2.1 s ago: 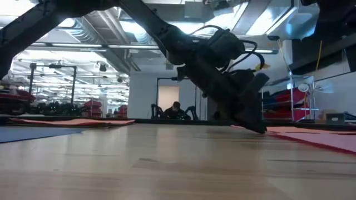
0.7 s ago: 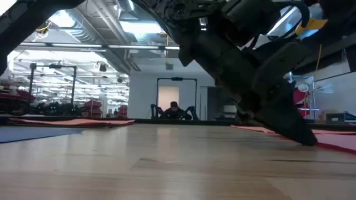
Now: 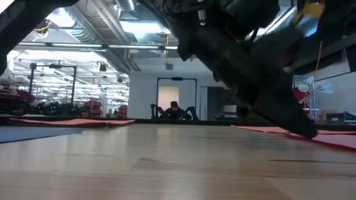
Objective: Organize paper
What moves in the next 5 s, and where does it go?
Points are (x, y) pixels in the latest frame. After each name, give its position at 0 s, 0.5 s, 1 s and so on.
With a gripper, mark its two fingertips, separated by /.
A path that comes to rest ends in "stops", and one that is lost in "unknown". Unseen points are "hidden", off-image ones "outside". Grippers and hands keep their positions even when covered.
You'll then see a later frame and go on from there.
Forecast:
left gripper: (311, 138)/(317, 135) (355, 162)/(355, 158) outside outside outside (217, 8)/(221, 6) (168, 25)/(172, 23) (120, 43)/(123, 39) (118, 44)/(121, 40) stops

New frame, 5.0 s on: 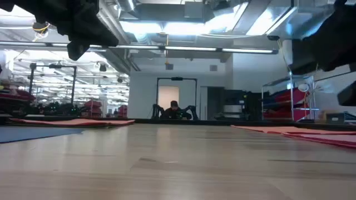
left gripper: (116, 46)/(119, 42) (116, 47)/(118, 43) (115, 46)/(118, 42) (108, 44)/(111, 41) (96, 73)/(100, 70) (86, 114)/(89, 112) (82, 125)/(86, 123) (88, 121)/(92, 119) (102, 108)/(105, 107) (119, 74)/(123, 72) (115, 30)/(118, 26)
right gripper: outside outside (286, 136)/(291, 137) (229, 93)/(233, 95) (211, 83)/(215, 86) (219, 94)/(224, 97) (219, 93)/(224, 97) (219, 93)/(224, 97) (210, 89)/(215, 93) (169, 49)/(173, 61) (139, 79)/(144, 90)

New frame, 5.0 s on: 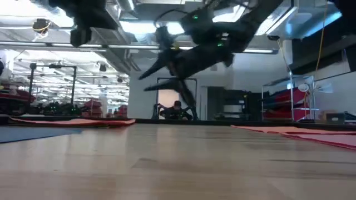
orange paper sheet: (78, 121) (78, 121) (78, 121) (78, 121) (89, 120) (116, 118) (182, 124) (255, 122) (271, 126) (280, 121) (292, 123)
left gripper: (115, 30)/(118, 26) (96, 12)/(100, 8) (88, 5)/(91, 2) (86, 6)/(89, 2) stops
right gripper: (139, 79)/(144, 90) (125, 98)/(134, 109) (120, 109)/(127, 117) (120, 114)/(124, 118) (137, 110)/(138, 111) (179, 92)/(181, 91) (222, 98)/(224, 98) (289, 94)/(291, 94) (310, 94)/(312, 94) (325, 79)/(327, 79) (333, 81)/(335, 81)

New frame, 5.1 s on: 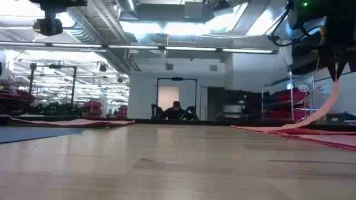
orange paper sheet: (295, 123) (291, 125) (287, 127) stops
left gripper: (84, 6)/(87, 3) (84, 6)/(88, 3) (85, 7)/(88, 4) (85, 7)/(88, 4) (86, 9)/(90, 6) (88, 12)/(91, 9) (93, 21)/(97, 18) (96, 26)/(100, 23) stops
right gripper: (334, 82)/(337, 81) (331, 87)/(334, 86) (328, 92)/(332, 91) (325, 97)/(329, 97) (293, 109)/(296, 109) (261, 120)/(264, 120) (241, 126)/(244, 126) (232, 125)/(234, 125) (226, 119)/(229, 119) (226, 122)/(229, 122) (226, 126)/(229, 126)

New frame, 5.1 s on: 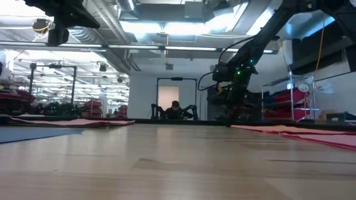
left gripper: (97, 28)/(101, 25) (98, 28)/(101, 24) (98, 27)/(101, 24) (95, 21)/(98, 18) (92, 1)/(95, 0) outside outside outside outside outside outside
right gripper: (226, 127)/(229, 127) (228, 125)/(230, 125) (229, 123)/(232, 123) (199, 96)/(202, 97) (150, 68)/(153, 70) (111, 83)/(114, 86) (97, 106)/(100, 108) (99, 116)/(102, 119) (100, 120)/(103, 122) (98, 114)/(100, 116) (100, 114)/(102, 116)

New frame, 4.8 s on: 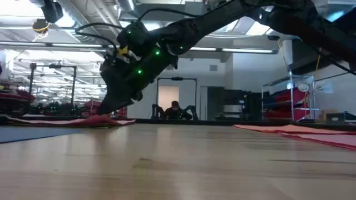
pink paper sheet: (76, 121) (77, 120) (84, 112) (128, 111) (184, 102) (225, 100) (276, 121) (318, 135) (334, 136) (338, 137) (338, 137)
right gripper: (96, 113)/(99, 115) (105, 116)/(107, 118) (111, 93)/(113, 95) (148, 82)/(151, 84) (193, 50)/(196, 51) (238, 19)/(242, 19) (313, 22)/(317, 20) outside outside outside outside

